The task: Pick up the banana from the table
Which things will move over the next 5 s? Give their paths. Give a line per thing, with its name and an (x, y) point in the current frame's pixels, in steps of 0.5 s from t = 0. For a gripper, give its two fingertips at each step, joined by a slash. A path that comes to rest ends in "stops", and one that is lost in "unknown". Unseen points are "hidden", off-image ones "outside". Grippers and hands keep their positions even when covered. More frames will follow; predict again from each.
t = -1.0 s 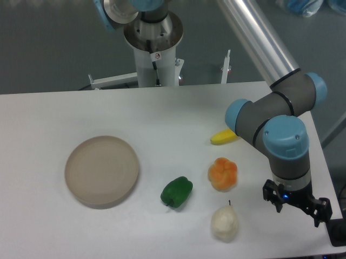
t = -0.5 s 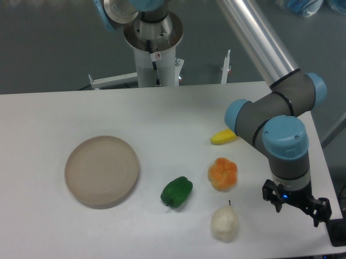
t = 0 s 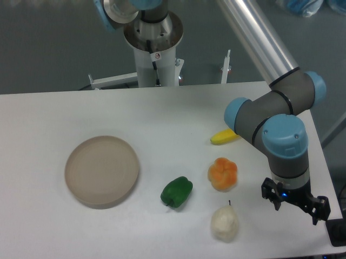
yellow banana: (238, 128) (238, 128) (238, 128) (238, 128) (238, 128) (238, 128) (238, 128) (238, 128) (237, 129) (238, 132) (245, 139)
gripper: (317, 223)/(281, 210) (306, 195)/(271, 181) (288, 161)/(258, 145) (273, 139)/(250, 122) (265, 130)/(241, 116) (262, 128)/(239, 115) (255, 127)/(234, 113) (253, 130)/(232, 116) (247, 130)/(237, 123) (247, 129)/(241, 125) (257, 138)/(252, 135)

